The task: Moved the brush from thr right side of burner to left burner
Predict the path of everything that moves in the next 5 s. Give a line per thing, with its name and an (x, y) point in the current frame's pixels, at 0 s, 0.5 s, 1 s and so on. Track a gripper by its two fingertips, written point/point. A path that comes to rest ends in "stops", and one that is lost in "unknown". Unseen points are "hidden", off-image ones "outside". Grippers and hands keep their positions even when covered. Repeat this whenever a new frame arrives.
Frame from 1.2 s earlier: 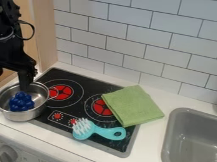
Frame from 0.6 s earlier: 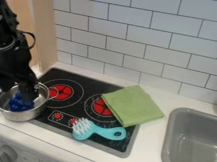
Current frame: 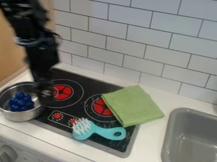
turquoise scrub brush: (96, 131) (96, 131) (100, 131) (103, 127) (103, 124) (101, 123) (99, 121) (81, 97) (78, 84) (75, 72) (74, 72)
black robot gripper: (43, 104)/(50, 93) (64, 113)/(72, 103) (75, 126)/(85, 113) (82, 138)/(91, 123) (85, 145)/(93, 131) (84, 143)/(90, 131) (81, 140)/(87, 129) (62, 117)/(69, 107) (58, 100)/(65, 92) (55, 83)/(62, 77) (57, 81)/(62, 75)

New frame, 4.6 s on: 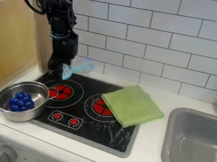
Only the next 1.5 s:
turquoise scrub brush: (75, 69) (73, 73) stops
black robot gripper: (54, 80)/(61, 74) (57, 82)/(63, 75) (59, 82)/(61, 74) (62, 77)/(58, 71)

